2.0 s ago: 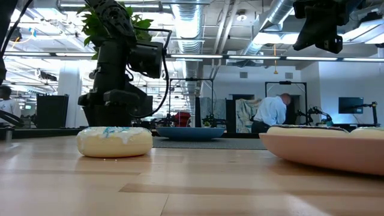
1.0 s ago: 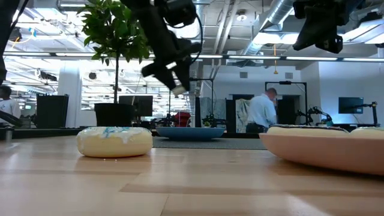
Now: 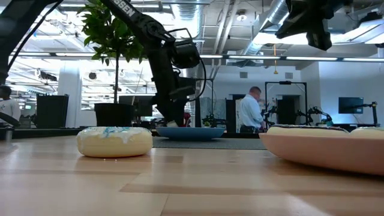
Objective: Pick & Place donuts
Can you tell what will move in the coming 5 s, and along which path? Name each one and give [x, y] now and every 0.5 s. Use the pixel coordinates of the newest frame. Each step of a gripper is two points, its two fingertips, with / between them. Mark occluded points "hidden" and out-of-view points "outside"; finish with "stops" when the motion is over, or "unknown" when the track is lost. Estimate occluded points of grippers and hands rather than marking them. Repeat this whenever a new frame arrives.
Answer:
robot's left gripper: [175, 126]/[182, 127] [173, 129]/[181, 129] [182, 106]/[192, 103] [155, 94]/[155, 94] [117, 76]/[117, 76] [101, 65]/[101, 65] [100, 67]/[100, 67] [102, 67]/[102, 67] stops
robot's right gripper: [277, 38]/[277, 38] [278, 38]/[278, 38] [278, 38]/[278, 38] [277, 37]/[277, 37] [250, 41]/[252, 45] [258, 85]/[271, 88] [296, 115]/[307, 115] [292, 129]/[303, 129] [295, 143]/[304, 142] [292, 143]/[301, 142] [293, 134]/[299, 134]

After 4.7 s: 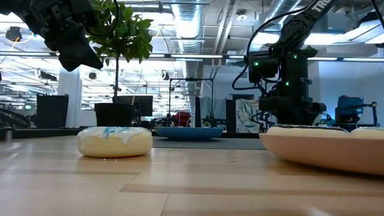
blue frosted donut: hidden [280, 89] [299, 91] [332, 94] [365, 97] [374, 106] [376, 113] [375, 113] [372, 112] [378, 119] [382, 124]
robot's right gripper: [293, 143]/[300, 142] [288, 118]/[295, 120] [273, 59]/[283, 68] [315, 42]/[338, 53] outside outside outside outside outside outside outside

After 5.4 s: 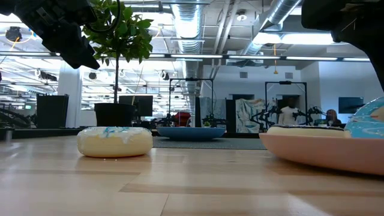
robot's left gripper: [99, 66]/[99, 66] [99, 66]/[99, 66] [100, 66]/[100, 66] [99, 66]/[99, 66] [100, 66]/[100, 66] [99, 56]/[99, 56] [106, 34]/[106, 34] [141, 28]/[141, 28] [165, 38]/[165, 38] [148, 71]/[156, 62] [137, 101]/[144, 95]
robot's right gripper: outside outside outside [380, 93]/outside [327, 52]/[345, 57] [215, 42]/[215, 42] [245, 53]/[245, 53] [301, 46]/[301, 46] [306, 57]/[306, 57] [306, 73]/[306, 73] [308, 77]/[308, 77]

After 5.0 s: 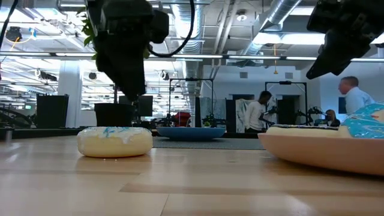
white frosted donut: [115, 142] [115, 142] [115, 142] [115, 142] [161, 123] [220, 99] [279, 76] [324, 79] [333, 81] [342, 105] [342, 104]
robot's left gripper: [137, 101]/[144, 95] [124, 121]/[129, 119] [112, 135]/[114, 136] [117, 144]/[119, 145] [114, 147]/[115, 147] [157, 107]/[161, 105] [262, 70]/[267, 66] [315, 85]/[323, 81] [317, 87]/[327, 82] [309, 101]/[329, 94] [292, 68]/[308, 57]
robot's right gripper: [308, 77]/[308, 77] [310, 79]/[310, 79] [311, 80]/[311, 80] [312, 80]/[312, 81] [313, 82]/[313, 82] [313, 82]/[313, 82] [314, 83]/[314, 83] [322, 87]/[322, 87] [340, 102]/[340, 102] [353, 105]/[353, 105] [364, 102]/[364, 102]

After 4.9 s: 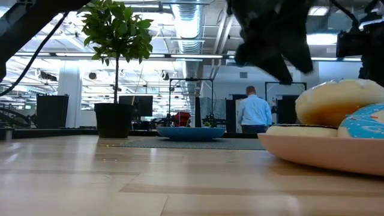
robot's left gripper: [294, 84]/[312, 73] [256, 46]/[259, 44] [201, 68]/[201, 68] [133, 50]/[133, 50] [104, 45]/[104, 45] [95, 51]/[95, 51] stops
robot's right gripper: [366, 105]/[366, 105] [368, 95]/[368, 95] [366, 87]/[366, 87] [359, 85]/[359, 85] [358, 85]/[358, 85] [358, 86]/[358, 86] [333, 76]/[333, 76] [306, 81]/[306, 81] [299, 65]/[299, 65] [317, 78]/[317, 78] [318, 77]/[318, 77]

